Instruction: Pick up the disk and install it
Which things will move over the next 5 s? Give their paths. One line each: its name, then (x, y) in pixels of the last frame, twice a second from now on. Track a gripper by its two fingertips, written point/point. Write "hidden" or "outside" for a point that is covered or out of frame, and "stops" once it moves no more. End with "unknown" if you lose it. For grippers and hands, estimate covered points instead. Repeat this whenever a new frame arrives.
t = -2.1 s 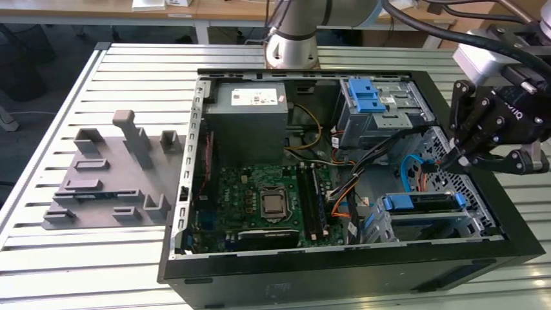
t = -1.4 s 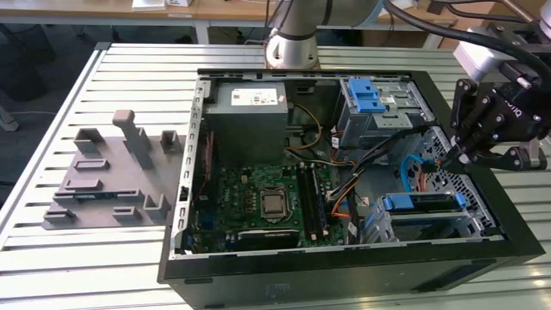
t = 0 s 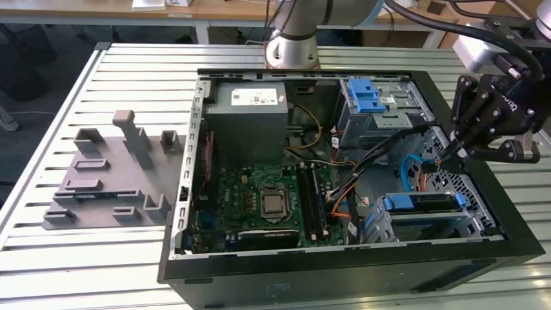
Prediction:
gripper: (449, 157)/(450, 160) (449, 154)/(453, 163) (449, 153)/(454, 166) (449, 155)/(454, 168) (448, 155)/(453, 167) (446, 156)/(451, 168) (446, 159)/(451, 171) (450, 168)/(452, 172) (451, 170)/(453, 173) (447, 163)/(448, 167) (448, 164)/(449, 168)

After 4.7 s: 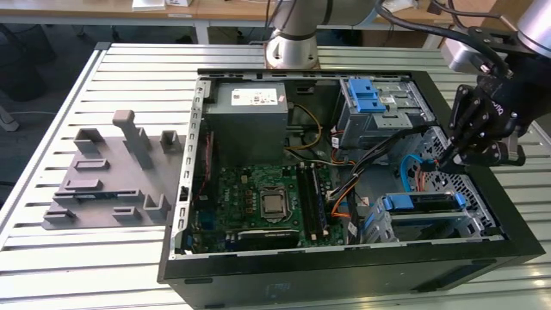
gripper: (447, 164)/(448, 167) (447, 165)/(448, 169) (445, 168)/(447, 171) (449, 169)/(450, 173) (445, 172)/(447, 176) (446, 177)/(448, 181) (447, 180)/(449, 184) (448, 180)/(449, 184) (446, 182)/(448, 186) stops

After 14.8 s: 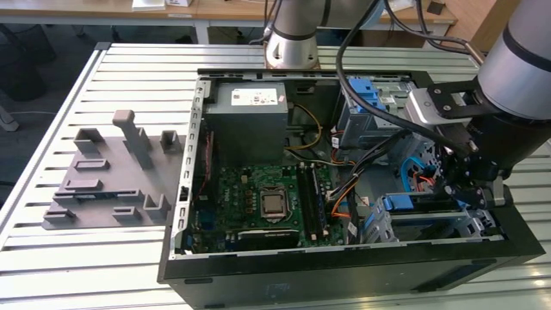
gripper: (442, 192)/(443, 192) (443, 191)/(444, 191) (445, 189)/(445, 189) (444, 187)/(445, 188) (442, 187)/(442, 188) (436, 187)/(436, 188) (436, 186)/(436, 186) (436, 185)/(436, 185) (433, 185)/(433, 185) (434, 181)/(434, 182) (433, 179)/(433, 179)

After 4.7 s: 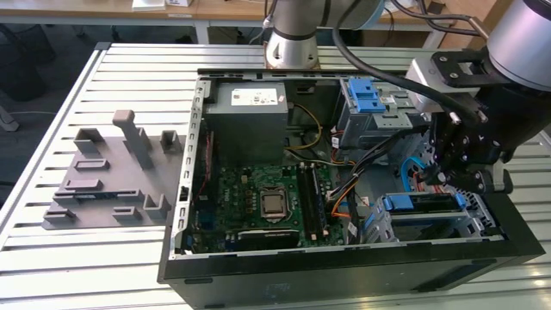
gripper: (434, 180)/(434, 181) (433, 178)/(433, 178) (432, 175)/(432, 175) (431, 172)/(431, 172) (430, 169)/(430, 170) (428, 168)/(428, 168) (427, 166)/(428, 167) (428, 165)/(430, 170) stops

